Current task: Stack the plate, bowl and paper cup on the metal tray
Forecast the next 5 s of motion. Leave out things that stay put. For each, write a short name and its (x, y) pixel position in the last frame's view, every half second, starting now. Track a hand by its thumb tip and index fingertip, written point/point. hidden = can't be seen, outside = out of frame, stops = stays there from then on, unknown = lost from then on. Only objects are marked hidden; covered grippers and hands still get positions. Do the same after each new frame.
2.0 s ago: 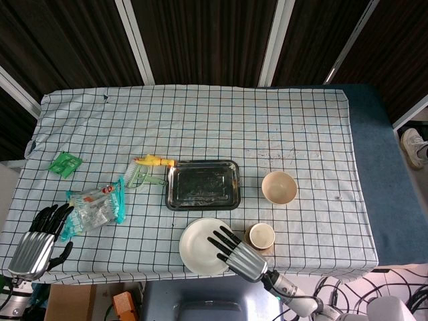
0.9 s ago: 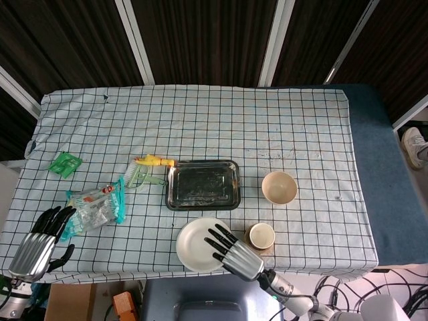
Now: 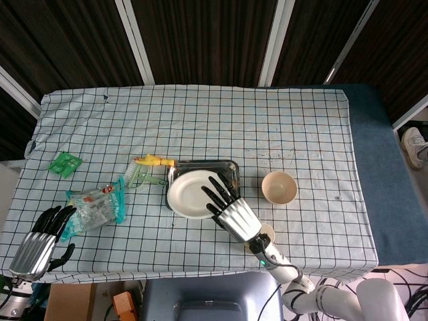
white paper plate: (195, 195) (204, 175) (201, 179) (203, 184) (205, 187) (207, 191) (198, 187) (203, 185) stops
right robot hand: (212, 215)/(207, 205) (209, 189)/(203, 181) (204, 194)/(198, 188) (204, 197)/(197, 192) (205, 195)/(198, 188) (207, 195)/(197, 184) (204, 190)/(194, 174) (207, 187)/(197, 171) (213, 192)/(200, 174) (237, 202)/(219, 178) (284, 214)/(262, 183)

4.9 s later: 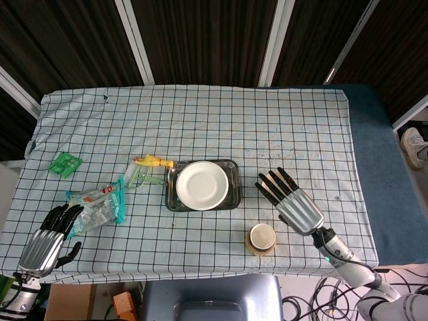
beige bowl: (280, 188) (280, 188) (282, 185) (278, 178) (255, 161) (211, 167) (201, 175) stops
right robot hand: (280, 216)/(255, 183) (300, 207)/(288, 183) (291, 203)/(283, 187) (281, 196)/(277, 184) (260, 181)/(256, 169) (216, 186)/(210, 174) (203, 192)/(199, 183) (204, 193)/(199, 184) (214, 195)/(207, 182) (251, 208)/(239, 191) (283, 243)/(270, 228)

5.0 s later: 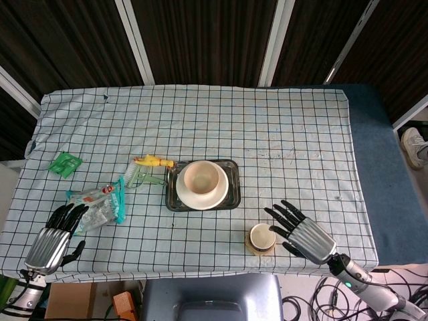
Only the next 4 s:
white paper cup: (263, 237) (263, 237) (264, 235) (260, 226) (239, 202) (213, 182) (204, 173) (203, 177) (201, 177)
right robot hand: (283, 243)/(270, 228) (278, 249)/(266, 235) (274, 246)/(266, 233) (267, 238)/(262, 226) (246, 215)/(240, 202) (216, 196)/(210, 182) (207, 185)/(200, 171) (205, 188)/(199, 174) (207, 189)/(199, 171)

